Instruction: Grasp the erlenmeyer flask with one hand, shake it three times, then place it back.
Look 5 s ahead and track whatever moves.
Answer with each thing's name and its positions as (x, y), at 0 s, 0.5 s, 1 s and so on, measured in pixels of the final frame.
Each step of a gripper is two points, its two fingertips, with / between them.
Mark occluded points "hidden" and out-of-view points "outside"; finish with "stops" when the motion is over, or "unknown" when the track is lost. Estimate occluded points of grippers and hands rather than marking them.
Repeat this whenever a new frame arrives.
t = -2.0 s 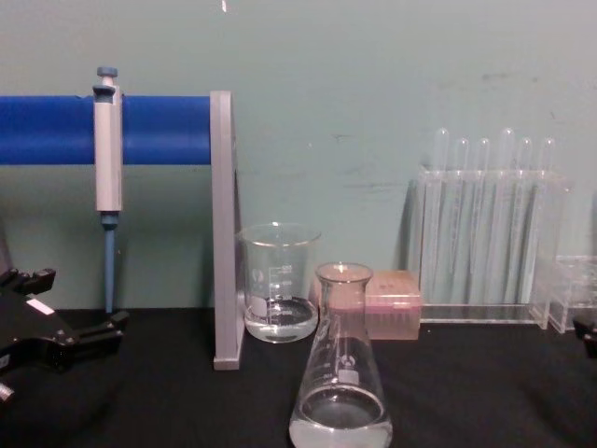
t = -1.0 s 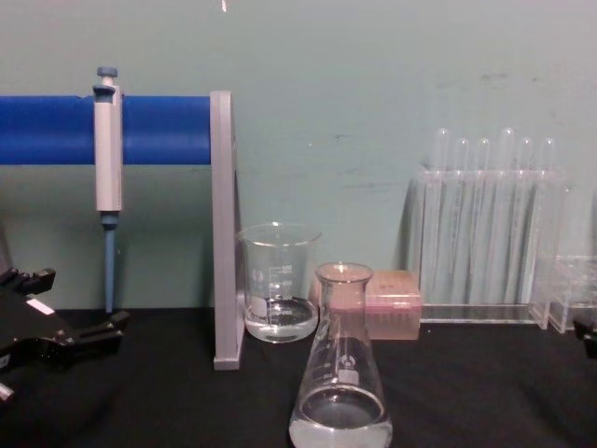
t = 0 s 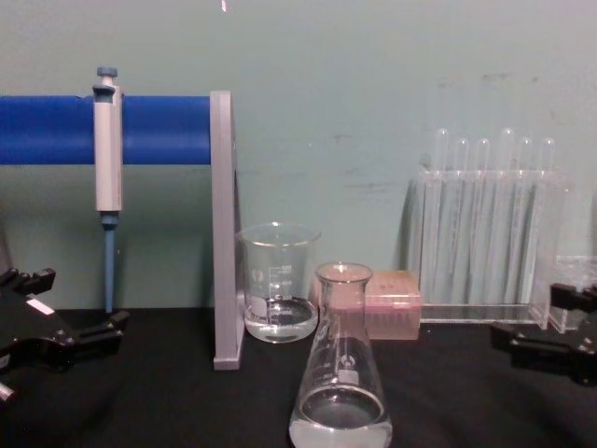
robot's right gripper: (496, 330)/(554, 291) (436, 330)/(489, 289) (388, 331)/(438, 290) (356, 325)/(404, 284) (328, 320)/(375, 280) (311, 321)/(358, 282) (303, 321)/(349, 283) (301, 320)/(347, 282) (306, 316)/(343, 285) (315, 308)/(336, 291) (315, 309)/(336, 291)

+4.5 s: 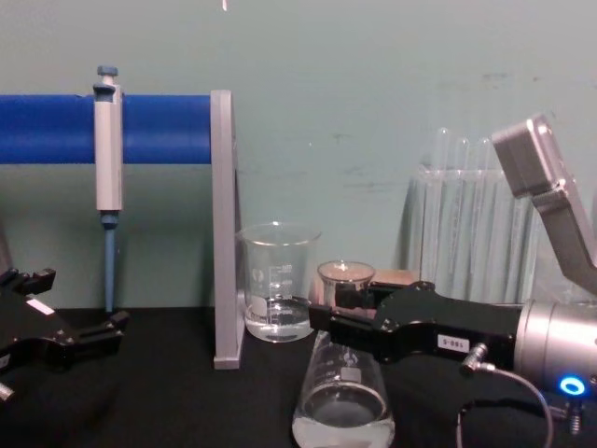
glass erlenmeyer flask: (344, 362) (343, 354) (341, 345) (340, 315) (346, 294) (338, 294) (323, 302) (343, 289) (400, 273) (466, 266) (432, 272)
robot's right gripper: (315, 308)/(336, 291) (315, 309)/(336, 291) (315, 294)/(336, 277) (317, 249)/(339, 235) (325, 225)/(348, 212) (317, 228)/(340, 214) (291, 238)/(313, 222) (315, 222)/(339, 210) (394, 204)/(423, 196) (462, 202)/(493, 197) (418, 202)/(448, 194)

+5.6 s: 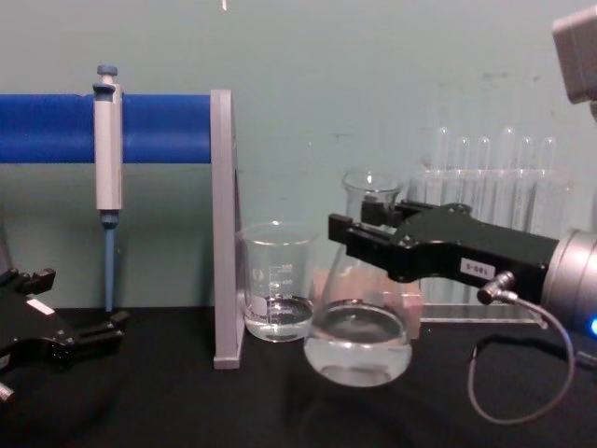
glass erlenmeyer flask: (361, 284) (338, 295) (363, 283) (449, 260) (522, 260) (484, 267) (409, 276) (367, 284) (353, 289) (343, 295) (335, 308)
robot's right gripper: (337, 220)/(364, 206) (302, 232)/(328, 214) (332, 219)/(359, 205) (432, 196)/(464, 187) (517, 196)/(552, 191) (465, 207)/(498, 200) (379, 215)/(409, 203) (333, 223)/(361, 208) (324, 226)/(351, 211) (320, 228)/(347, 213) (304, 249)/(329, 234)

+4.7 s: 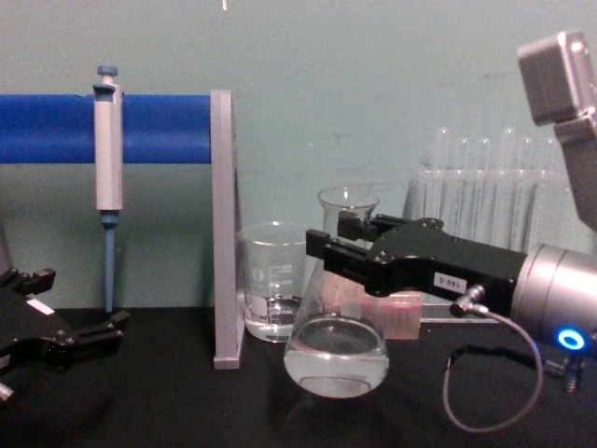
glass erlenmeyer flask: (340, 298) (332, 315) (324, 332) (317, 347) (318, 353) (318, 359) stops
robot's right gripper: (313, 235)/(339, 220) (298, 258)/(323, 243) (290, 277)/(315, 261) (287, 288)/(312, 272) (287, 300)/(311, 284) (288, 305)/(312, 289) (290, 304)/(314, 289) (290, 306)/(314, 290) (290, 308)/(315, 291) (278, 319)/(326, 286) (276, 317)/(328, 282)

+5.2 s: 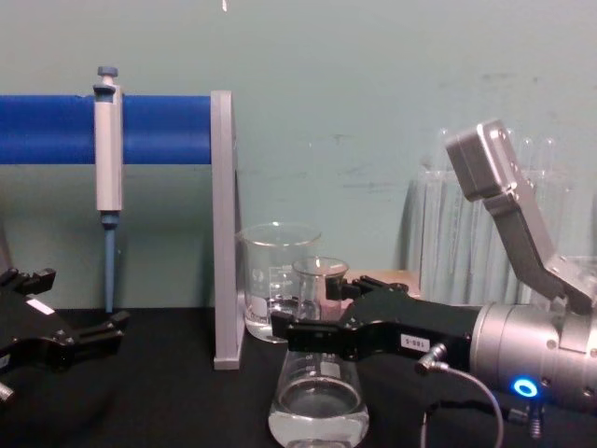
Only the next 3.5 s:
robot's right gripper: (276, 317)/(328, 282) (280, 316)/(332, 281) (315, 313)/(367, 279) (389, 297)/(445, 272) (442, 275)/(507, 255) (460, 297)/(526, 282) stops

